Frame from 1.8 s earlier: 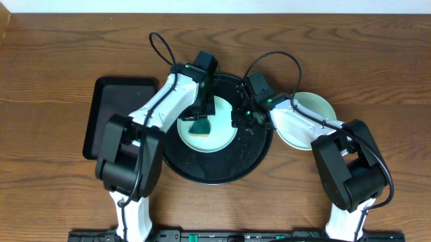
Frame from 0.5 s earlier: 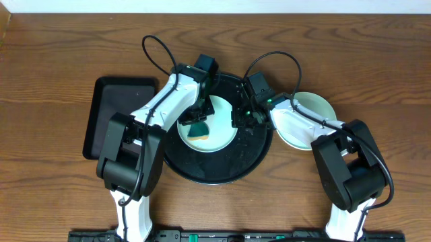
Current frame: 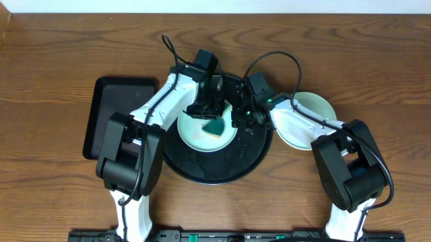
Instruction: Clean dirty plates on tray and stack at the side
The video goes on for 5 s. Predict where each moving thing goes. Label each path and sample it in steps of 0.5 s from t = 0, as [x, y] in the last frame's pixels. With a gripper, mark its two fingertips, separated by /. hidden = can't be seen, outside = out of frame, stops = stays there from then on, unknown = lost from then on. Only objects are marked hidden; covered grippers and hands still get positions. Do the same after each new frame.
green and yellow sponge: [216, 120] [196, 124] [188, 113] [165, 98] [142, 95] [140, 95] [140, 95] [140, 95] [140, 95] [140, 95] [135, 96]
pale green plate: [207, 124] [207, 124] [207, 123] [211, 122] [217, 116] [227, 99] [239, 84] [237, 89] [233, 112] [283, 99] [297, 104]
robot's left gripper: [217, 117]/[218, 117] [194, 121]/[195, 121] [193, 109]/[194, 109] [156, 90]/[158, 90] [135, 91]/[137, 90] stops
robot's right gripper: [236, 120]/[236, 120] [235, 120]/[235, 120] [236, 120]/[236, 120] [236, 120]/[236, 120] [245, 108]/[245, 108] [253, 94]/[253, 94] [259, 86]/[259, 86] [256, 89]/[256, 89] [249, 105]/[249, 105] [313, 99]/[313, 99] [346, 116]/[346, 116]

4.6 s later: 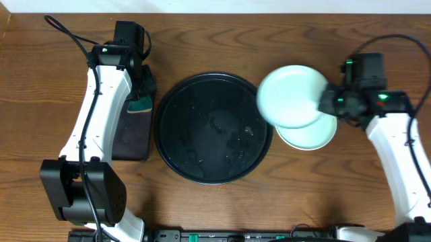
green and yellow sponge: [140, 95] [134, 96] [128, 98] [125, 107] [126, 115] stops
pale green plate: [293, 96] [298, 106] [303, 116] [305, 120] stops
robot's left gripper: [135, 92]/[137, 91] [135, 92]/[137, 91] [130, 92]/[131, 92] [116, 96]/[117, 95] [124, 112]/[126, 112] [117, 117]/[136, 114] [101, 89]/[129, 82] stops
robot's right gripper: [331, 102]/[331, 102] [344, 119]/[344, 119] [329, 120]/[343, 126] [307, 108]/[330, 113] [304, 108]/[330, 113] [303, 106]/[333, 111] [314, 89]/[349, 92] [332, 91]/[373, 91] [331, 100]/[376, 94] [318, 136]/[359, 127] [305, 143]/[342, 133]

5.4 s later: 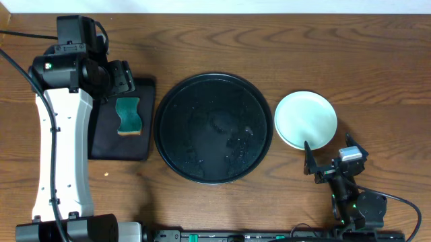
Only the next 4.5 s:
robot's left gripper: [102, 88]/[130, 81] [102, 88]/[130, 81] [101, 88]/[129, 81] [98, 79]/[130, 76] [113, 126]/[143, 126] [119, 137]/[151, 138] stops

